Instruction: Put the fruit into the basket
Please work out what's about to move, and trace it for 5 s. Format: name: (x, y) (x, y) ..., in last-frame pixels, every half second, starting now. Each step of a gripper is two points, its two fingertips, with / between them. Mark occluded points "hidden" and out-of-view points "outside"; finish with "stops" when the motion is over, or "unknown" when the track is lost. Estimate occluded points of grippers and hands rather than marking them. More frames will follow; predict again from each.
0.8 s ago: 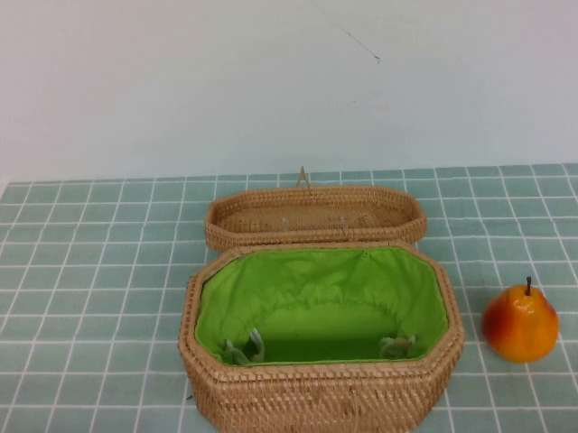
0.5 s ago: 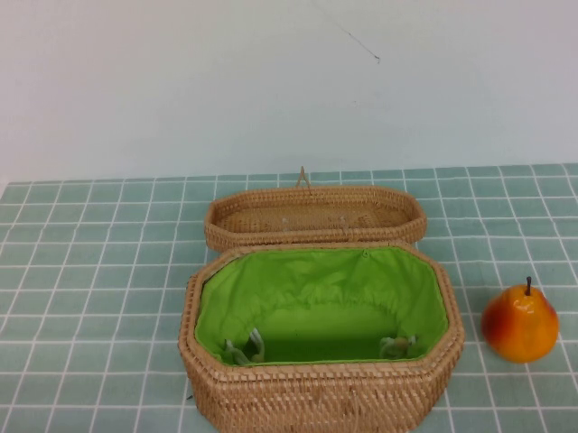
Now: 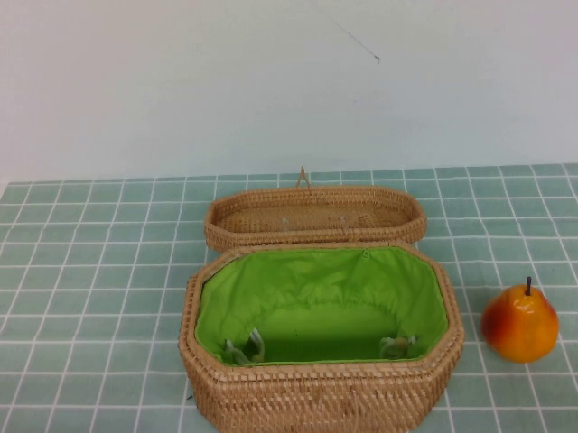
orange-red pear: (520, 324) (520, 324) (520, 324) (520, 324) (520, 324) (520, 324) (520, 324) (520, 324) (519, 319) (509, 275) (433, 252)
robot's right gripper: outside outside outside outside outside outside (523, 264)/(555, 251) (516, 271)/(546, 261) (522, 281)/(522, 281) (523, 238)/(523, 238) (451, 157)/(451, 157)

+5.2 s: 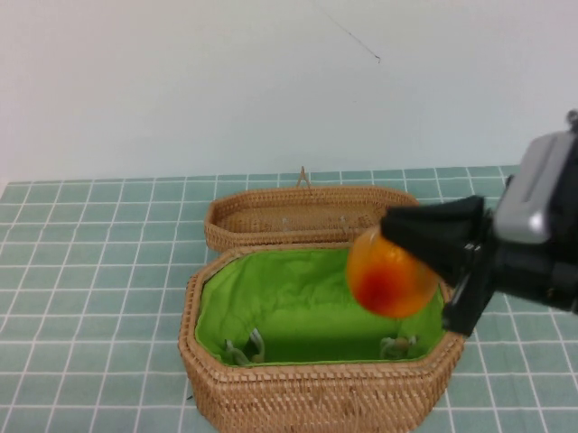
orange-red pear: (393, 271) (378, 310) (307, 347) (314, 349) (301, 346) stops
robot's right gripper: (393, 216)/(394, 215) (364, 269)/(368, 263) (371, 250)/(378, 240) outside outside outside outside outside outside stops

